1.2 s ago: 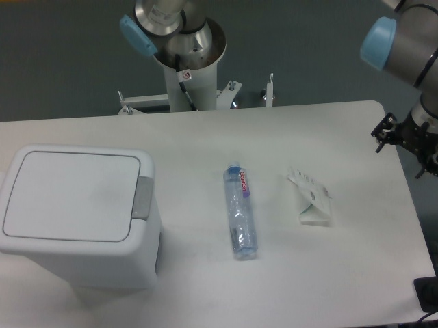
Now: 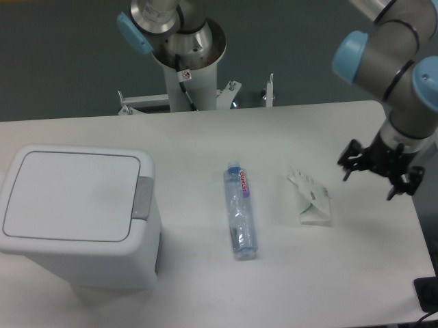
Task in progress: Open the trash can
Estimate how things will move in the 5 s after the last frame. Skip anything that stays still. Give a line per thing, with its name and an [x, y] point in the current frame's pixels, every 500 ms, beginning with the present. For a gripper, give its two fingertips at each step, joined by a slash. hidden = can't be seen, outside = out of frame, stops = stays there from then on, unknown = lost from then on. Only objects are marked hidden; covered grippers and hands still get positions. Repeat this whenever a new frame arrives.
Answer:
white trash can lid: [72, 196] [72, 196] [72, 196] [72, 196] [72, 196] [57, 189] [23, 173] [10, 169] stops
gripper: [388, 196]/[348, 179] [336, 224]/[293, 211] [283, 233]/[239, 220] [232, 222]/[185, 207] [200, 214]/[151, 198] [195, 216]/[148, 200] [195, 217]/[148, 201] [192, 217]/[144, 202] [265, 217]/[216, 206] [347, 201]/[301, 194] [382, 200]/[339, 186]

